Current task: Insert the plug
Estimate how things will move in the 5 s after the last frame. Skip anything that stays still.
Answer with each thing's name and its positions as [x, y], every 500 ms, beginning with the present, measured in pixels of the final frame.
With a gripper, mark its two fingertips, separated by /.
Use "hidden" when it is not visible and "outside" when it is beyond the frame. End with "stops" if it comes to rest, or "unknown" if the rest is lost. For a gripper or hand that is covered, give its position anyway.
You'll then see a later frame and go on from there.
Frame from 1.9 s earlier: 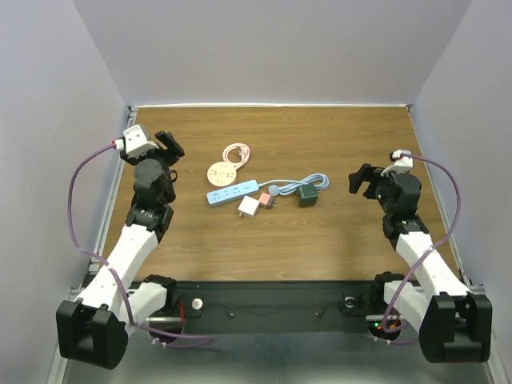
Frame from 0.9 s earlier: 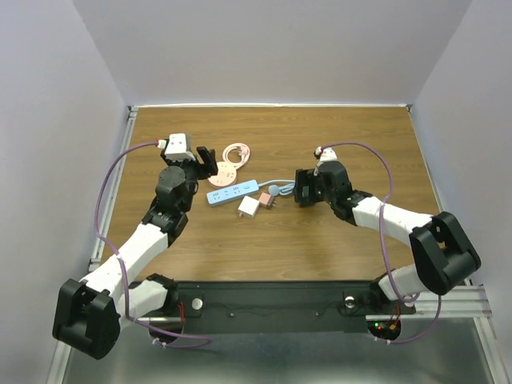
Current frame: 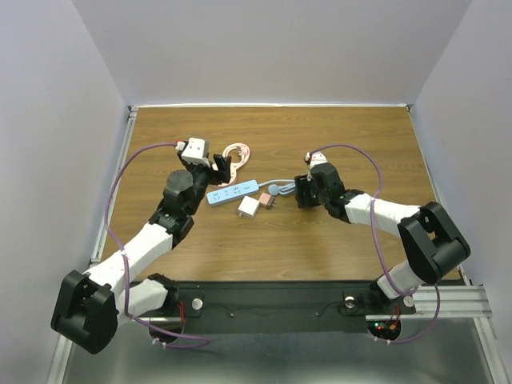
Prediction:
dark green cube plug: [306, 195] [289, 210] [285, 220] [289, 216] hidden hidden hidden hidden hidden [292, 211] [292, 209]
robot's left gripper: [209, 153]/[230, 156] [242, 169]/[258, 181] [253, 187]/[266, 200] [254, 189]/[267, 201] [253, 189]/[266, 201] [251, 187]/[265, 198] stops
robot's right gripper: [297, 196]/[313, 192] [284, 216]/[294, 204] [282, 226]/[290, 214] [284, 222]/[297, 206] [274, 210]/[298, 199] [278, 208]/[304, 209] [282, 209]/[308, 213] [291, 208]/[318, 211] [287, 212]/[314, 214] [282, 214]/[309, 216] [287, 215]/[313, 218]

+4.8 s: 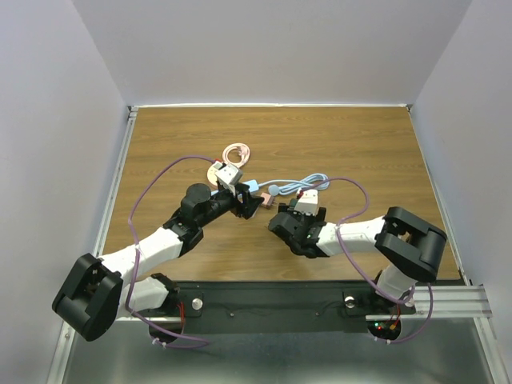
dark green cube plug: [292, 211] [291, 205] [290, 192] [270, 189] [254, 184] [251, 185] [258, 189] [269, 193] [276, 196] [273, 195] [273, 189]
light blue power strip: [233, 193] [233, 193] [233, 193] [233, 193] [233, 193] [233, 193] [239, 194] [248, 197] [255, 199] [255, 200] [258, 202]
white charger: [249, 207] [249, 207] [249, 207] [249, 207] [249, 207] [249, 207] [251, 209] [255, 213] [259, 215] [260, 216] [263, 218]
robot's left gripper: [249, 186]/[264, 198] [249, 186]/[264, 198] [244, 187]/[255, 193] [222, 184]/[240, 185] [212, 191]/[228, 190] [206, 192]/[223, 190] [209, 193]/[225, 189] [227, 203]/[240, 201] [233, 208]/[245, 208] [236, 209]/[248, 211] [242, 209]/[250, 210]
robot's right gripper: [286, 216]/[312, 219] [287, 212]/[306, 213] [279, 196]/[298, 191] [265, 195]/[280, 187] [247, 191]/[260, 183] [248, 191]/[260, 184] [250, 196]/[262, 188] [256, 199]/[268, 191] [272, 201]/[283, 191] [268, 203]/[279, 194] [269, 200]/[280, 190]

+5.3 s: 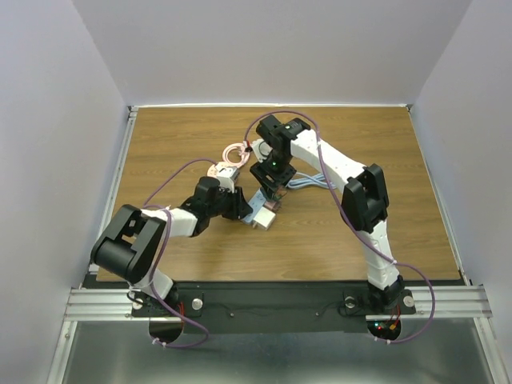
dark green cube plug: [274, 190] [276, 199] [279, 196] [281, 189] [282, 201] [286, 209] [289, 217] [290, 221] [293, 222] [296, 223] [298, 222]
light blue power strip: [259, 202] [264, 202] [269, 203] [270, 203] [270, 203] [270, 201] stops
white charger: [264, 218] [270, 220] [275, 222] [277, 222] [277, 222] hidden hidden hidden hidden hidden hidden
robot's left gripper: [246, 208]/[253, 210] [254, 207]/[260, 209] [258, 207]/[263, 210] [256, 201]/[265, 208] [256, 200]/[269, 215] [268, 208]/[283, 227] [273, 209]/[287, 229] [278, 212]/[291, 233] [283, 217]/[295, 237] [283, 217]/[298, 235] [286, 215]/[302, 230]
robot's right gripper: [269, 199]/[280, 189] [271, 207]/[282, 196] [274, 205]/[285, 194] [275, 198]/[287, 187] [275, 210]/[288, 201] [277, 221]/[290, 214] [280, 227]/[293, 220] [281, 231]/[294, 224] [284, 234]/[297, 228] [279, 229]/[296, 222] [279, 227]/[298, 218]

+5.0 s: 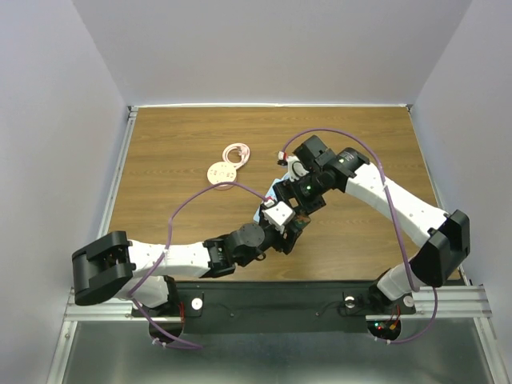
dark green cube plug: [298, 222] [295, 215] [287, 196] [279, 192] [277, 196] [276, 190] stops
robot's left gripper: [286, 215]/[302, 230] [284, 214]/[301, 228] [265, 204]/[286, 219] [234, 200]/[257, 204] [227, 198]/[248, 200] [228, 199]/[249, 201] stops
robot's right gripper: [279, 226]/[298, 218] [283, 222]/[297, 216] [279, 199]/[294, 191] [271, 194]/[282, 182] [271, 202]/[280, 189] [270, 196]/[279, 183] stops

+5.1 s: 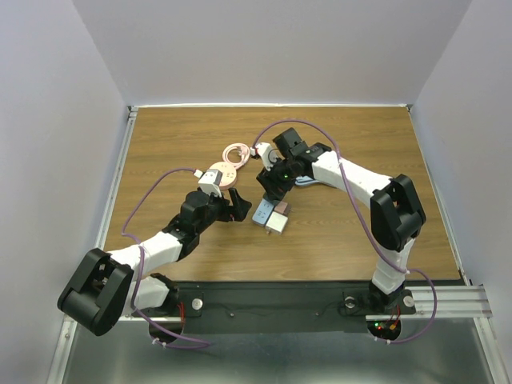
robot's right gripper: [269, 199]/[277, 186] [269, 197]/[278, 184] [270, 197]/[279, 184] [267, 196]/[275, 183] [266, 195]/[274, 183] [268, 198]/[276, 185] [266, 199]/[275, 186] [265, 199]/[274, 187] [260, 197]/[271, 187] stops

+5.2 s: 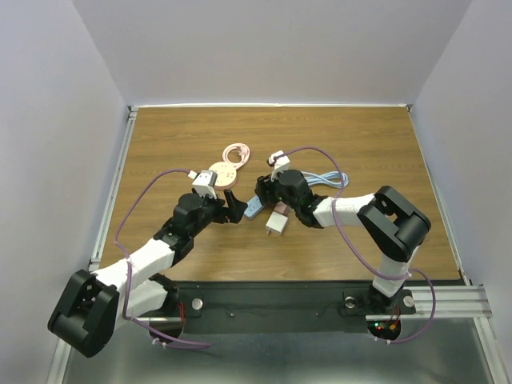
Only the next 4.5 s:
robot's left gripper: [225, 201]/[246, 204] [225, 199]/[246, 202] [224, 198]/[245, 201] [223, 196]/[245, 199] [222, 196]/[244, 199] [220, 195]/[242, 199] [245, 208]/[266, 218] [266, 213]/[286, 224] [268, 219]/[288, 230] [276, 219]/[289, 226]
robot's right gripper: [255, 196]/[269, 189] [255, 197]/[270, 189] [254, 196]/[269, 190] [251, 194]/[267, 189] [254, 195]/[271, 190] [253, 201]/[277, 193] [287, 168]/[315, 167] [306, 172]/[333, 175] [310, 168]/[338, 172] [311, 167]/[339, 172]

